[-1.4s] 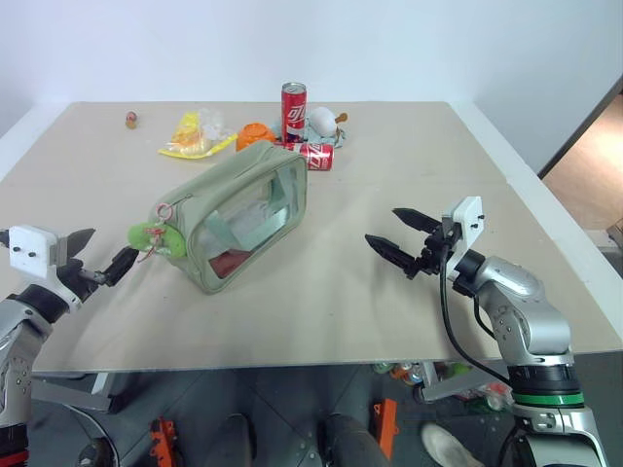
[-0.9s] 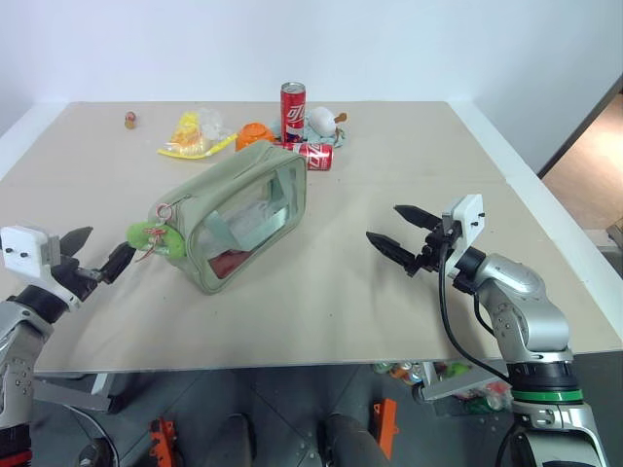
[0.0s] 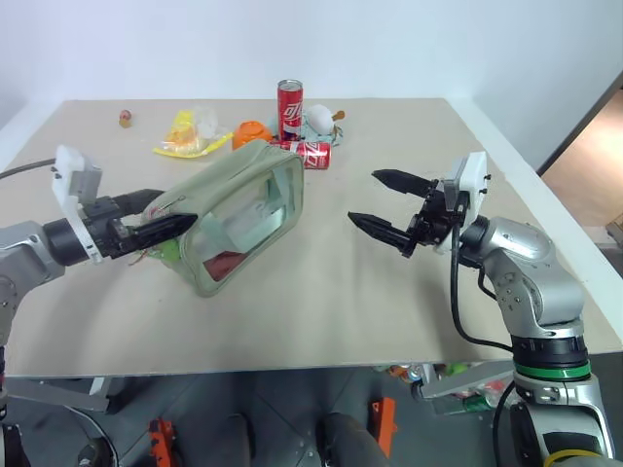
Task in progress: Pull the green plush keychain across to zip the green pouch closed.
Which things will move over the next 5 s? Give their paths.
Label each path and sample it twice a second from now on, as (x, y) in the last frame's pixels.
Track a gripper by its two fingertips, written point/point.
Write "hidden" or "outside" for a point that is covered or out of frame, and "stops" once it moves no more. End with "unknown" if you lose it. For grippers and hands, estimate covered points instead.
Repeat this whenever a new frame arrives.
green pouch with clear window: (230, 215) (248, 217) (267, 219) (311, 227) (335, 233) (333, 232) (331, 229) (331, 226) stops
green plush keychain: (157, 240) (169, 240) (182, 239) (221, 235) (243, 233) (244, 229) (244, 223) (244, 214) (243, 204) (244, 198) (244, 191)
left gripper: (169, 193)/(198, 216) (190, 195)/(211, 213) (212, 198)/(224, 210) (254, 200)/(263, 211) (278, 200)/(285, 212) (274, 186)/(280, 213) (253, 161)/(263, 206) (224, 176)/(242, 209) (196, 191)/(222, 212) (194, 189)/(219, 204) (213, 183)/(229, 194)
right gripper: (371, 173)/(348, 213) (374, 170)/(349, 211) (377, 167)/(350, 208) (398, 158)/(367, 200) (409, 171)/(384, 217) (416, 179)/(395, 227) (422, 178)/(402, 222) (412, 189)/(396, 218) (401, 199)/(391, 214) (397, 203)/(388, 213) (397, 205)/(388, 215)

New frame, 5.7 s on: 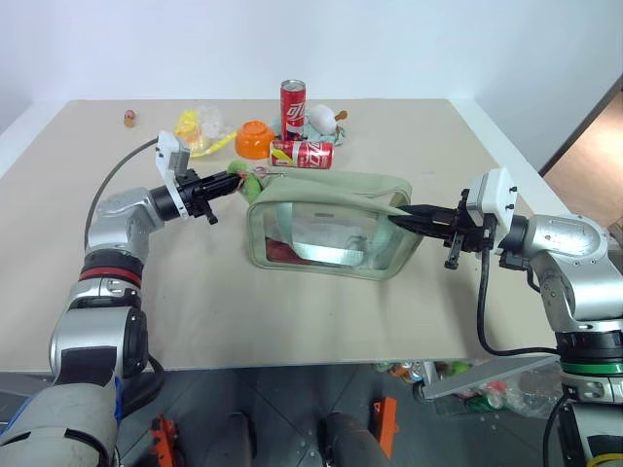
green pouch with clear window: (331, 224) (334, 225) (334, 225) (333, 223) (331, 222) (330, 222) (337, 222) (347, 223) (348, 221) (348, 218) (338, 217)
green plush keychain: (245, 181) (300, 162) (332, 177) (322, 178) (318, 176) (317, 174) (327, 173) (338, 171) (381, 162) (444, 150) hidden
left gripper: (240, 174)/(243, 179) (294, 147)/(298, 155) (323, 157)/(329, 173) (293, 150)/(311, 191) (242, 191)/(269, 221) (261, 195)/(269, 199) (267, 197)/(275, 202) (274, 201)/(282, 205) (274, 200)/(281, 204) (271, 197)/(278, 201) (263, 197)/(271, 200)
right gripper: (397, 207)/(387, 217) (399, 208)/(390, 218) (400, 210)/(390, 220) (399, 209)/(389, 219) (396, 208)/(386, 218) (394, 208)/(384, 224) (371, 190)/(361, 210) (347, 174)/(337, 186) (386, 160)/(375, 170) (451, 145)/(441, 155) (407, 219)/(401, 226)

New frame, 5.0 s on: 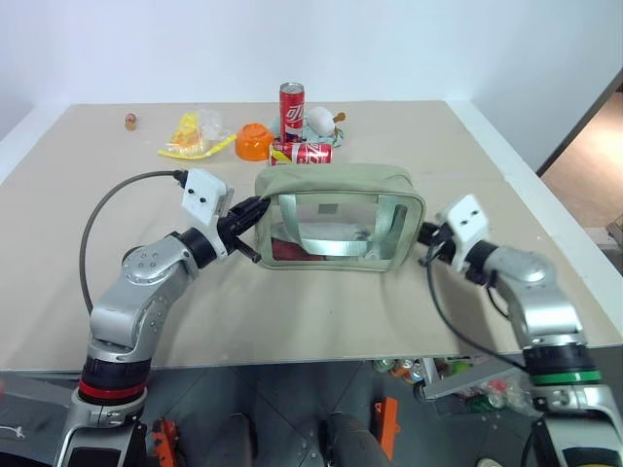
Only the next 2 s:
green pouch with clear window: (338, 217) (336, 216) (333, 223) stops
green plush keychain: hidden hidden (412, 248) (402, 265) (406, 269)
left gripper: (263, 197)/(271, 200) (252, 187)/(271, 194) (194, 205)/(229, 221) (201, 236)/(236, 253) (203, 212)/(241, 232)
right gripper: (407, 219)/(401, 226) (419, 196)/(402, 214) (453, 206)/(422, 231) (436, 221)/(406, 249) (457, 177)/(424, 204)

